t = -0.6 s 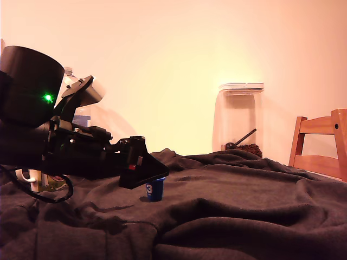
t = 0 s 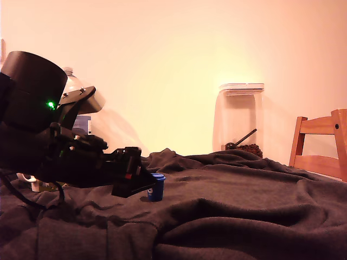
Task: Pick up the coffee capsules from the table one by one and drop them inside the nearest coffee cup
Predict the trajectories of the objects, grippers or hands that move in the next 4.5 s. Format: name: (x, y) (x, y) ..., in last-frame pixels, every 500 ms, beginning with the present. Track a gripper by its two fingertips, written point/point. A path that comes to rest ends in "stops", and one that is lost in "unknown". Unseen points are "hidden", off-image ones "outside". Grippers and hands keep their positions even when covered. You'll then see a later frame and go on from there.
blue coffee capsule: (155, 187) (155, 187) (155, 187) (155, 187) (155, 187) (155, 187) (156, 177) (145, 123) (83, 107) (51, 99)
gripper: (132, 179)/(158, 181) (120, 181)/(147, 184) (124, 186)/(151, 189) (137, 181)/(163, 185) (144, 188)/(170, 191) (150, 189)/(161, 191) (153, 184)/(163, 185) (140, 127)/(150, 127) (82, 103)/(93, 103) (20, 100)/(33, 101)

